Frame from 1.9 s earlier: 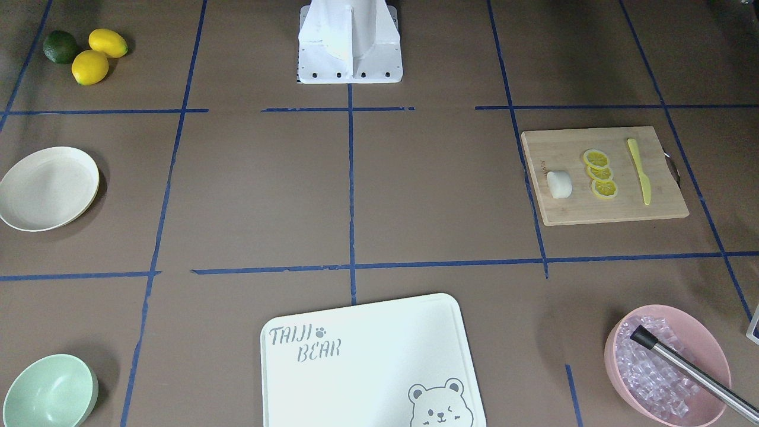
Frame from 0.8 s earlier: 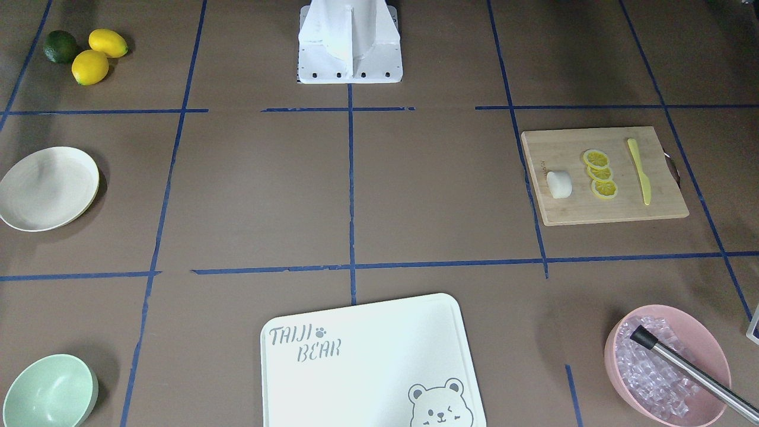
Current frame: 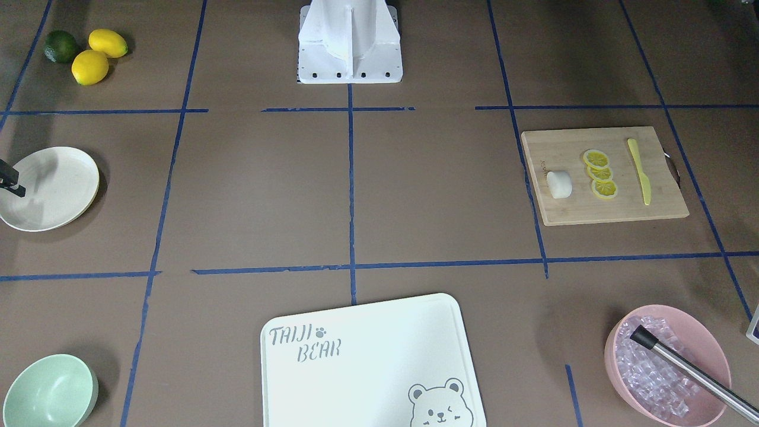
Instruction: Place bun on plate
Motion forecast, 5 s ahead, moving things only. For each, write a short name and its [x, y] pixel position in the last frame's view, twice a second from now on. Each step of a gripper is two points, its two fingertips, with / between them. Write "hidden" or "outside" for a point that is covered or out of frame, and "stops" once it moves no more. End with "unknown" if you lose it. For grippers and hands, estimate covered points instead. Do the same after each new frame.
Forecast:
round white plate: [47, 189] [71, 189] [94, 190] [171, 188] [297, 186] [345, 190] [360, 193] [375, 197] stops
robot's right gripper: [20, 187]/outside [14, 191]/[10, 192] [32, 188]/[30, 188] [107, 193]/[105, 194] [251, 190]/[249, 191] [324, 192]/[322, 193] [333, 193]/[321, 195] [291, 200]/[249, 204] [147, 223]/[97, 235] outside outside

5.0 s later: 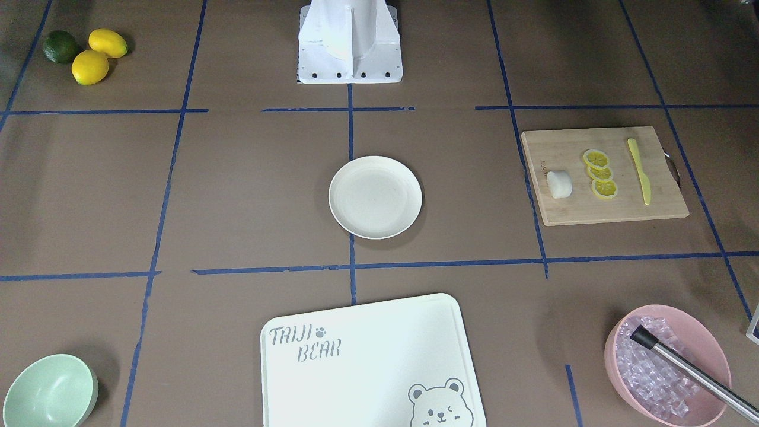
small white bun: [559, 184] [559, 184] [559, 184] [559, 184] [553, 186] [546, 188] [506, 190] [425, 191] [362, 191] stops
robot's left gripper: outside outside/[719, 161] [656, 178]/[615, 173] [589, 177]/[550, 175] [575, 180]/[539, 179] [556, 184]/[543, 183] [518, 189]/[514, 189] [411, 183]/[407, 184] [358, 188]/[352, 189] [369, 184]/[335, 190] [416, 173]/[374, 176]

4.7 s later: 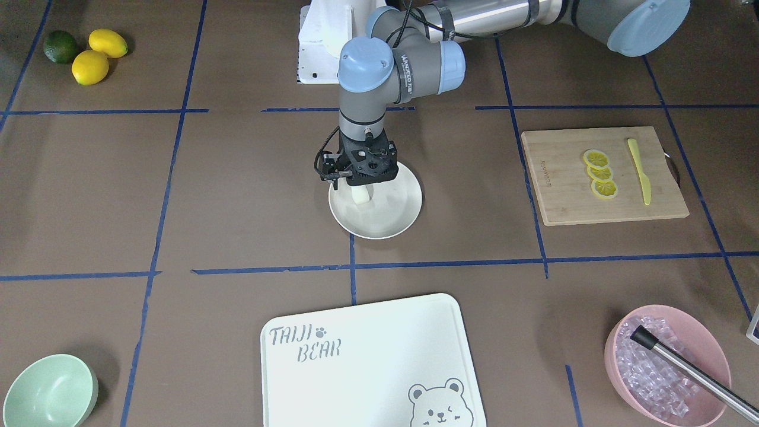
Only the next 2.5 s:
robot's left gripper: [376, 180]/[337, 186] [469, 167]/[425, 165] [627, 163]/[579, 150] outside/[727, 140] outside/[753, 132] outside/[755, 133]

